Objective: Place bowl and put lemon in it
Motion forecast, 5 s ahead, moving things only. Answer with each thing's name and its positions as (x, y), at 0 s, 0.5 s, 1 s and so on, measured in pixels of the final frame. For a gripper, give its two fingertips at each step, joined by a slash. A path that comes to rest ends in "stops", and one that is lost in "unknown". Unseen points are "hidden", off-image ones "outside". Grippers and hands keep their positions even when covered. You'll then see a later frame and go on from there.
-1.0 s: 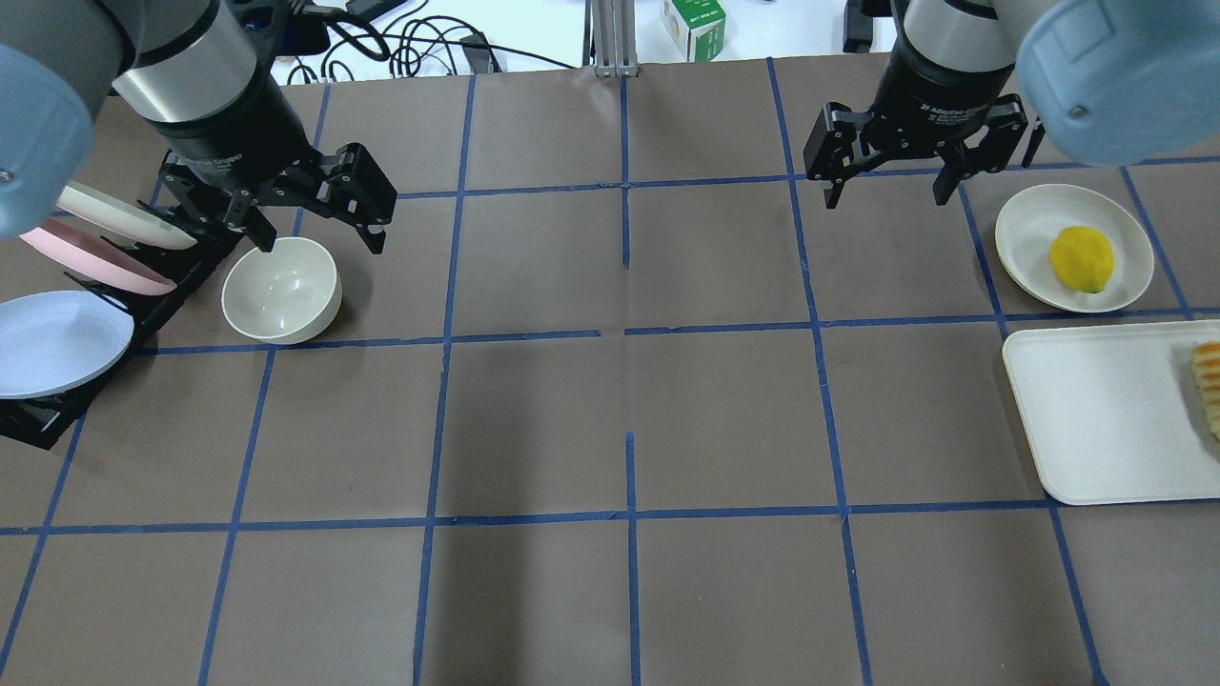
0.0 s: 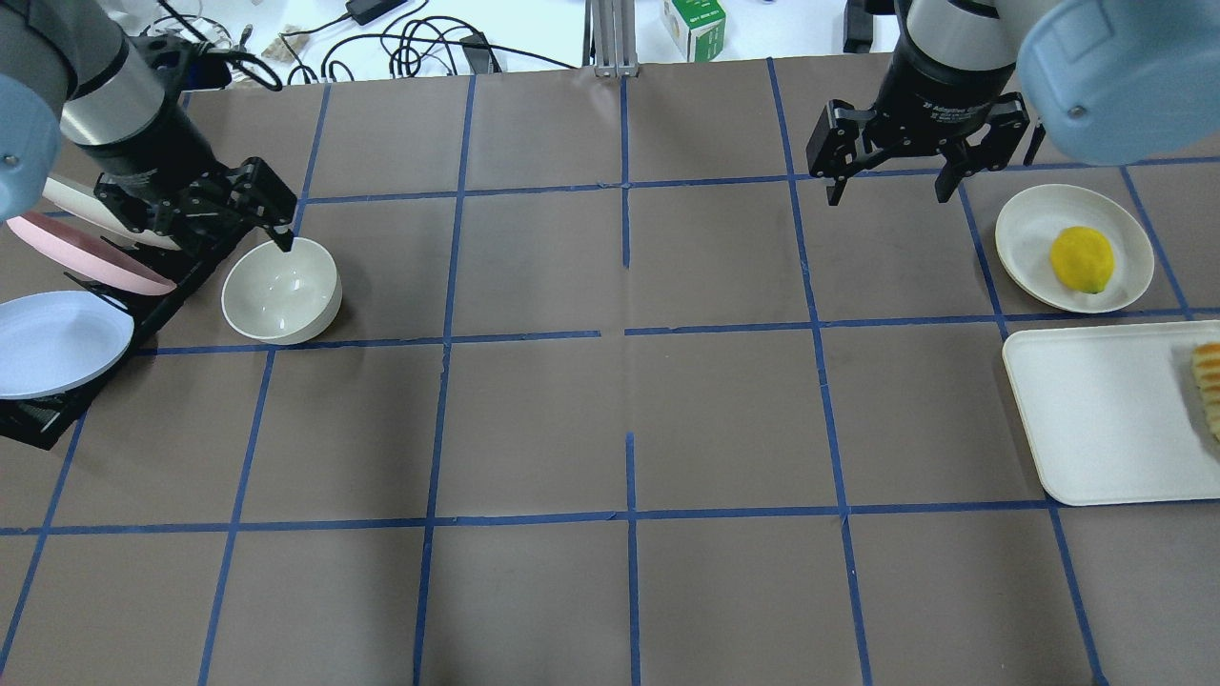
white bowl: (282, 292) (282, 292) (282, 292) (282, 292) (285, 290) (287, 288) (409, 260) (561, 278) (614, 299) stops
yellow lemon: (1081, 259) (1081, 259) (1081, 259) (1081, 259) (1081, 259) (1081, 259) (1081, 259) (1087, 261) (1093, 243) (1013, 212) (821, 212)
robot's left gripper: (207, 251)/(292, 246) (174, 286)/(244, 279) (194, 296)/(259, 291) (206, 296)/(264, 294) (233, 300)/(257, 299) (252, 293)/(252, 293) (377, 266)/(377, 266) (547, 290)/(547, 290) (562, 316)/(562, 316) (561, 314)/(567, 313) (459, 258)/(526, 252)
robot's right gripper: (834, 198)/(933, 196) (840, 197)/(938, 194) (906, 203)/(996, 207) (973, 190)/(1054, 184) (1024, 210)/(1093, 194) (1053, 227)/(1117, 209) (1054, 241)/(1116, 224) (1057, 249)/(1101, 238) (1071, 235)/(1112, 225) (994, 199)/(1041, 193) (784, 188)/(835, 193)

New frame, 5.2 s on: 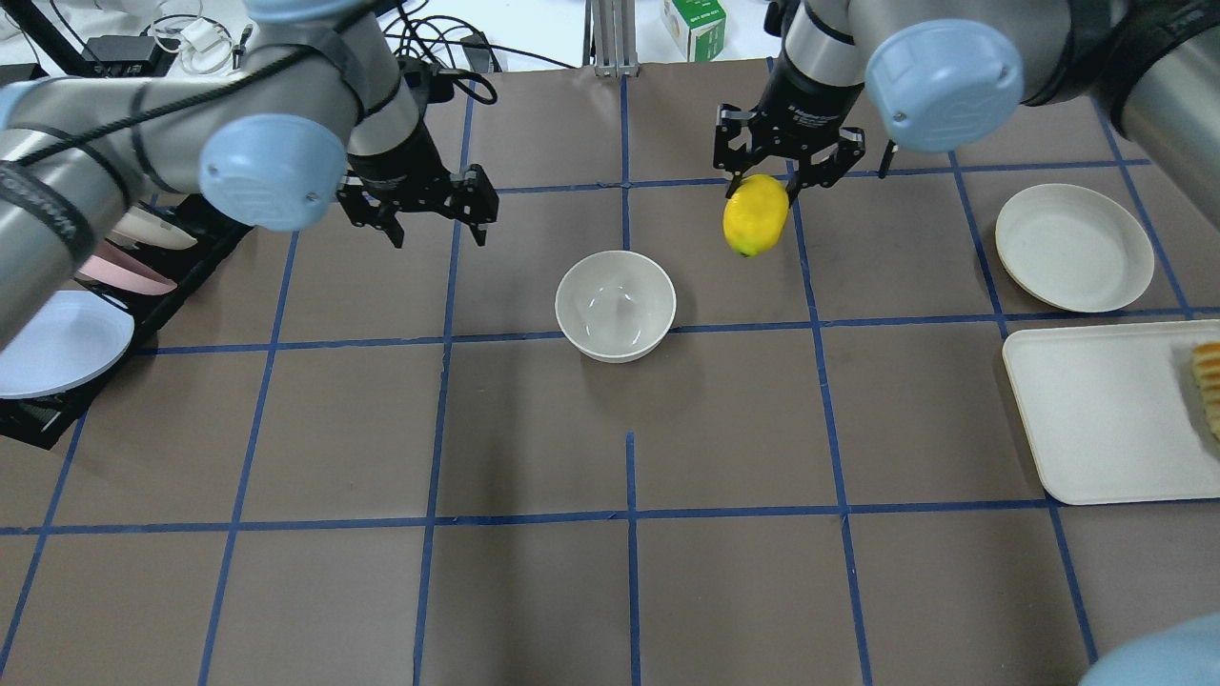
yellow lemon: (755, 215) (705, 238) (650, 266) (611, 289) (612, 299) (613, 311) stops
robot's left gripper: (407, 244)/(481, 241) (315, 220)/(403, 221) (299, 224)/(392, 223) stops
robot's right gripper: (731, 195)/(781, 204) (603, 234)/(651, 243) (579, 271)/(623, 278) (594, 270)/(638, 276) (595, 283)/(638, 289) (597, 294)/(638, 300) (596, 296)/(644, 303) (591, 263)/(661, 273) (712, 203)/(793, 211) (842, 183)/(929, 195) (861, 188)/(956, 200)

